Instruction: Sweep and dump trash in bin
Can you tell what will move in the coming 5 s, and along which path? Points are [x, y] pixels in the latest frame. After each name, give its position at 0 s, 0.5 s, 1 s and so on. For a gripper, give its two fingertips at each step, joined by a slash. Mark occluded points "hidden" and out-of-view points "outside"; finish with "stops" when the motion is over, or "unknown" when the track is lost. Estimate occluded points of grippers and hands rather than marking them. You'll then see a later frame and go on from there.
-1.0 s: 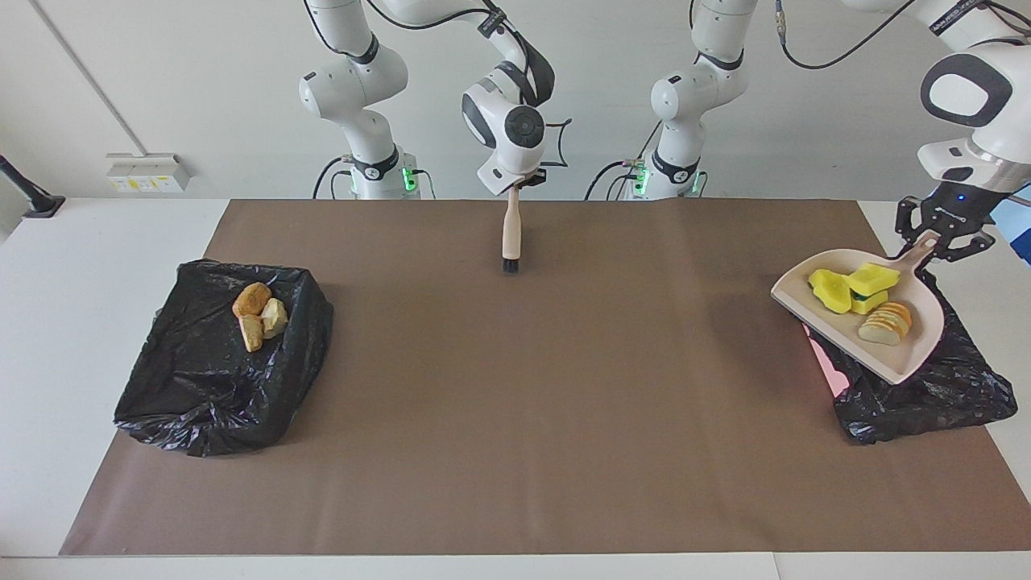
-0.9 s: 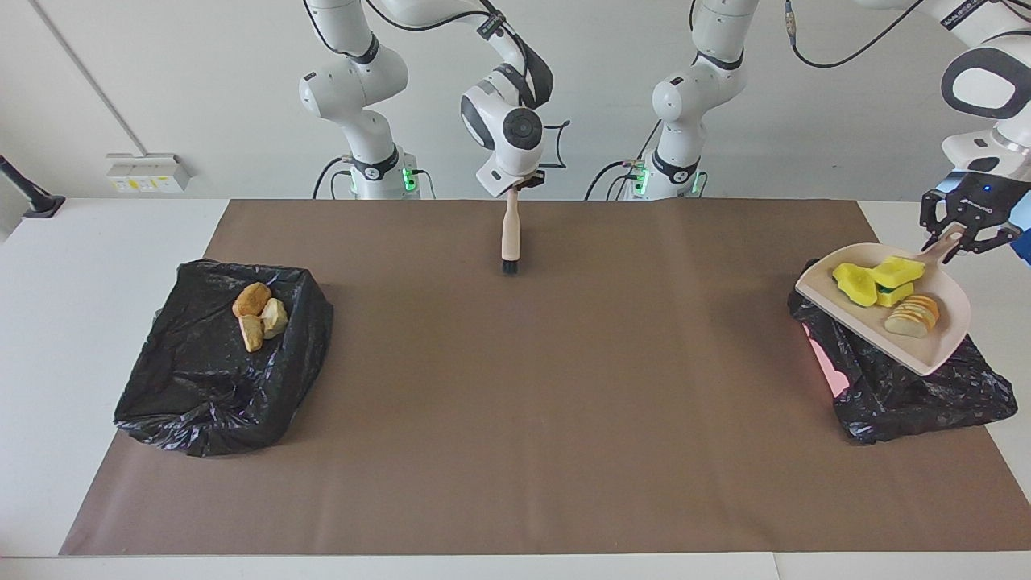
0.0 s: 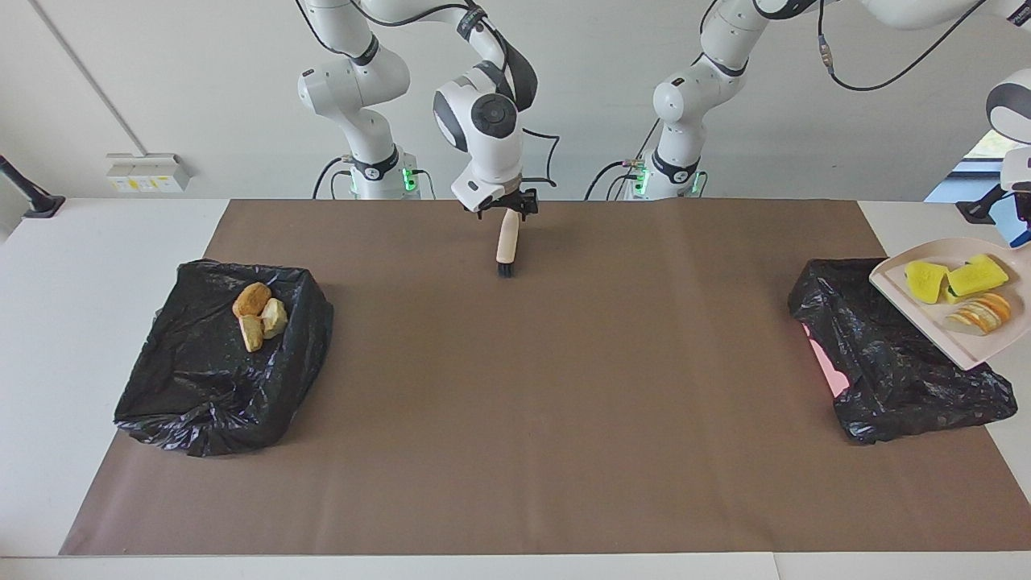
pink dustpan: [960, 293] [965, 285] [990, 270] [986, 260] [917, 293] [769, 335] [633, 370] [559, 383] [516, 391] stops
yellow sponge piece: [926, 280] [895, 284] [852, 296] stops
yellow sponge piece: [976, 277] [933, 290] [875, 285] stops
striped bread piece: [981, 311] [919, 327] [906, 355] stops
robot's left gripper: outside outside outside outside [989, 221]/[1010, 230] [794, 265]/[812, 273] [627, 303]/[644, 307] [540, 325]/[556, 327] [514, 337]/[530, 338] [509, 337]/[540, 338] [552, 328]/[603, 331]
robot's right gripper: [482, 217]/[521, 218] [428, 246]/[475, 246] [374, 243]/[428, 244] [336, 219]/[394, 221] [234, 189]/[295, 194] [219, 188]/[278, 192] [224, 174]/[283, 175] stops

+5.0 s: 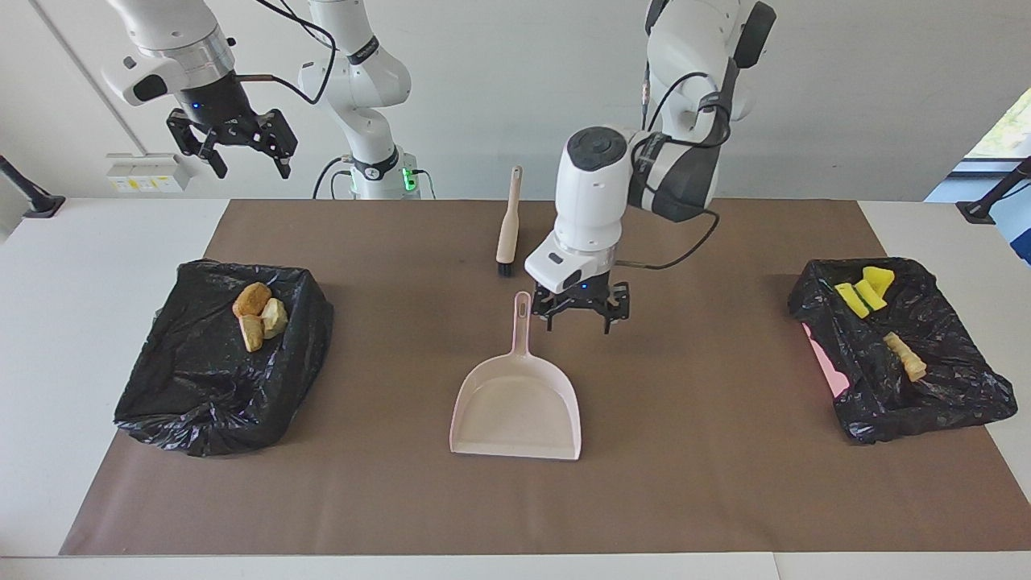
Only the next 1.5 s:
robot's left gripper: [553, 328]/[604, 330] [673, 241]/[734, 249] [740, 185]/[802, 192] [762, 192]/[822, 197]

